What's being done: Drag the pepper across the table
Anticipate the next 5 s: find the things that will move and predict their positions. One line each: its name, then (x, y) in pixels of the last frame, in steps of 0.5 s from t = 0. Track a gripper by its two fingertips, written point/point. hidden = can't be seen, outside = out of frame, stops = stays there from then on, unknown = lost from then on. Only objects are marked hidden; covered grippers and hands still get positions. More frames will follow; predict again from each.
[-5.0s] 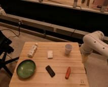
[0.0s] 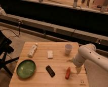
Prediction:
robot's right gripper: (77, 73)/(68, 62) (77, 74)/(66, 64) (76, 75)/(67, 65) (75, 76)/(66, 65) (75, 76)/(65, 67) (74, 77)/(65, 66) (74, 77)/(65, 67) (73, 77)/(64, 67) stops

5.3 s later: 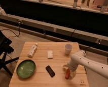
robot's right gripper: (72, 77)/(64, 67) (73, 77)/(65, 67) (73, 77)/(65, 68) (71, 75)/(66, 71) (69, 73)/(68, 72) (69, 73)/(69, 72) (70, 73)/(69, 72) (70, 73)/(69, 72) stops

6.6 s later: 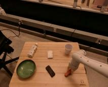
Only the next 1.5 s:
red pepper: (69, 73) (70, 72) (71, 70) (72, 67)
robot's right gripper: (70, 72)/(70, 71) (71, 71)/(71, 70) (73, 68)/(72, 68) (74, 67)/(74, 66)

